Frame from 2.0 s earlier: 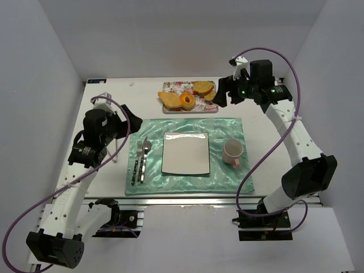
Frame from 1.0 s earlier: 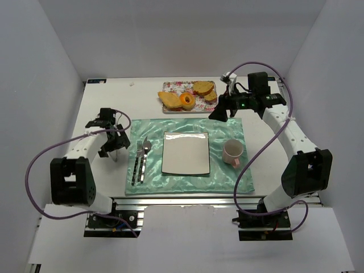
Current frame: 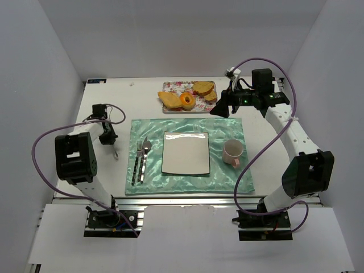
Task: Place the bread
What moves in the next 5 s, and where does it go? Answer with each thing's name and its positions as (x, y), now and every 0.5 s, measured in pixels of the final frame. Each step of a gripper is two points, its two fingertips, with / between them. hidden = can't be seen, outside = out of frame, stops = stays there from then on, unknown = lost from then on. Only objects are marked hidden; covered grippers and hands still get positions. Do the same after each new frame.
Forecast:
metal tongs: (111, 137) (120, 107) (149, 103) (152, 99) (153, 98) (152, 98) (153, 98) (153, 102) (151, 101) (152, 100) (153, 97)
robot's left gripper: (112, 143)/(112, 143) (122, 117)/(127, 115) (146, 111)/(152, 108) (152, 105)/(158, 100) (150, 108)/(157, 102) (150, 104)/(156, 97) (150, 104)/(156, 97) (150, 109)/(155, 102) (152, 105)/(155, 101) (153, 105)/(154, 102) (154, 100)/(156, 98)
robot's right gripper: (210, 112)/(216, 104) (210, 112)/(216, 104) (211, 115)/(217, 109) (214, 116)/(220, 109) (215, 115)/(221, 108) stops

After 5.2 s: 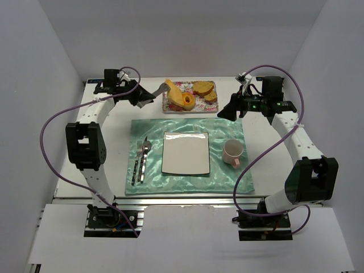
metal tongs: (154, 96) (155, 103) (158, 131) (158, 144) (156, 130) (160, 111) (179, 83) (192, 94) (193, 96) stops
long yellow bread: (175, 94) (179, 100) (186, 128) (184, 150) (183, 148) stops
robot's left gripper: (154, 100)/(155, 98) (154, 103)/(155, 101) (157, 140)/(159, 138) (156, 155)/(160, 151) (152, 145)/(158, 141) (157, 119)/(161, 116) (177, 91)/(182, 89) (187, 96)/(193, 97) (190, 102)/(196, 103) (189, 105)/(195, 106) (191, 105)/(193, 105)
robot's right gripper: (217, 114)/(223, 108) (217, 115)/(223, 109) (218, 115)/(224, 109) (218, 115)/(224, 109) (218, 115)/(224, 109) (218, 115)/(224, 109) (228, 107)/(234, 102) (235, 104)/(241, 99) stops

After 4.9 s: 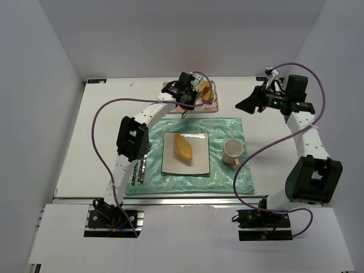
metal tongs: (194, 102) (190, 88) (186, 101) (186, 143) (175, 159) (174, 160) (179, 156) (178, 149) (141, 134) (111, 136) (107, 138)
large bread slice: (202, 88) (200, 69) (200, 79) (207, 126) (194, 143) stops
robot's left gripper: (191, 107)/(193, 108) (188, 94)/(190, 95) (185, 104)/(187, 105) (183, 148)/(185, 149) (172, 164)/(174, 165) (168, 166)/(175, 171) (169, 160)/(174, 165) (171, 154)/(177, 158) (138, 133)/(143, 133) (101, 150)/(109, 147) (101, 147)/(113, 142)

